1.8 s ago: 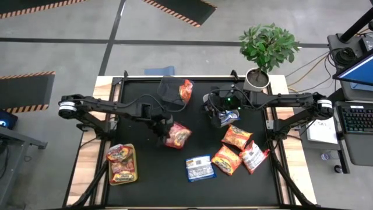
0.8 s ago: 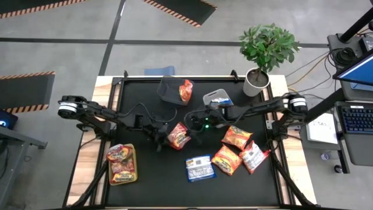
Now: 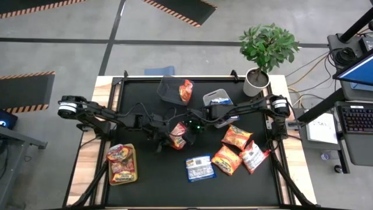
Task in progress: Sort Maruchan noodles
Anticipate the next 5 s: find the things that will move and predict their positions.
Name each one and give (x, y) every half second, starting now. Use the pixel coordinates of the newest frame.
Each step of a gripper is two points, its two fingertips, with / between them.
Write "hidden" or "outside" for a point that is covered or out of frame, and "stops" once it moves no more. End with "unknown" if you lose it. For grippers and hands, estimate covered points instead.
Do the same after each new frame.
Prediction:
red noodle packet: (178, 136) (176, 137) (176, 139) (175, 139) (175, 140) (174, 140) (172, 141) (165, 141) (155, 140) (142, 142) (130, 151)
left gripper: (172, 142)/(173, 140) (171, 143)/(172, 141) (171, 145)/(172, 142) (171, 145)/(173, 143) (172, 145)/(173, 143) (173, 146)/(174, 142) (166, 146)/(172, 136) (158, 134)/(164, 126) (144, 120)/(148, 117) (129, 115)/(133, 112) (123, 114)/(126, 111)
right gripper: (181, 136)/(180, 125) (181, 136)/(179, 125) (180, 135)/(178, 126) (178, 137)/(176, 128) (175, 140)/(174, 131) (175, 139)/(175, 134) (175, 138)/(175, 135) (170, 139)/(170, 136) (161, 139)/(160, 136) (150, 141)/(149, 138) (139, 148)/(138, 146)

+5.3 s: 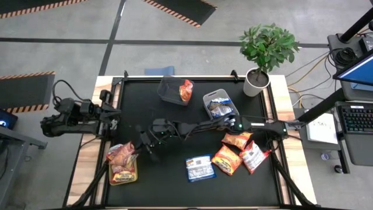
left gripper: (119, 114)/(122, 111) (119, 114)/(122, 111) (119, 114)/(122, 111) (122, 115)/(126, 112) (129, 116)/(132, 113) (135, 117)/(138, 114) (136, 121)/(141, 117) (135, 125)/(140, 121) (129, 138)/(136, 132) (124, 152)/(133, 146) (121, 161)/(130, 155)
right gripper: (133, 153)/(132, 150) (133, 157)/(132, 154) (134, 160)/(131, 154) (139, 158)/(135, 151) (148, 154)/(143, 146) (157, 150)/(152, 141) (172, 143)/(167, 135) (192, 135)/(188, 129) (199, 127)/(196, 124) stops

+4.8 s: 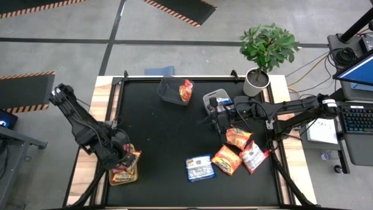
left gripper: (121, 160)/(131, 155) (121, 162)/(130, 156) (124, 162)/(132, 155) (127, 162)/(133, 155) (128, 162)/(133, 156) (126, 163)/(131, 157) (124, 164)/(129, 159) (125, 165)/(129, 161) (121, 164)/(125, 160) (128, 167)/(131, 163) (128, 166)/(131, 163)

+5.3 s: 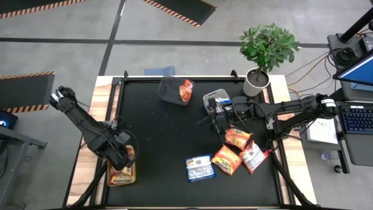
left gripper: (128, 166)/(131, 163) (128, 165)/(131, 162) (126, 161)/(130, 157) (127, 161)/(130, 158) (126, 164)/(130, 160) (129, 161)/(133, 158) (144, 146)/(149, 142) (155, 138)/(159, 134) (159, 139)/(163, 135) (163, 139)/(166, 136) (163, 139)/(166, 136)
right gripper: (198, 125)/(196, 123) (198, 125)/(196, 123) (198, 125)/(196, 123) (198, 125)/(196, 123) (198, 125)/(196, 123) (197, 124)/(195, 122) (197, 127)/(195, 124) (198, 138)/(195, 133) (200, 152)/(194, 146) (201, 166)/(193, 158) (198, 164)/(194, 159)

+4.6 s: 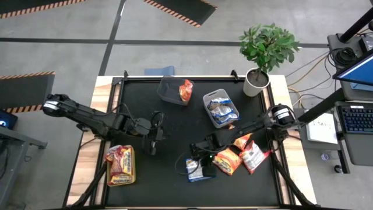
blue and white noodle packet: (200, 168) (197, 165) (194, 162) (194, 161) (190, 156) (186, 136) (186, 130) stops
left gripper: (163, 139)/(166, 136) (163, 139)/(166, 136) (164, 139)/(167, 136) (165, 139)/(168, 136) (165, 139)/(168, 136) (167, 141)/(171, 133) (174, 142)/(177, 129) (177, 138)/(178, 127) (174, 135)/(175, 129) (171, 135)/(173, 132) (174, 136)/(176, 133)
right gripper: (201, 167)/(194, 159) (198, 163)/(194, 158) (195, 157)/(192, 153) (194, 155)/(190, 152) (192, 152)/(189, 149) (188, 133)/(186, 130) (190, 127)/(188, 124) (190, 126)/(188, 123) (187, 127)/(186, 123) stops

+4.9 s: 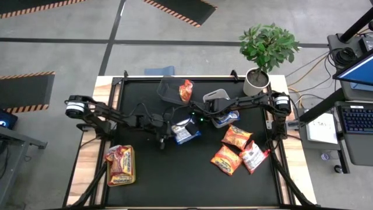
right gripper: (186, 128)/(184, 121) (185, 129)/(182, 121) (183, 130)/(180, 122) (183, 131)/(180, 124) (183, 131)/(180, 126) stops

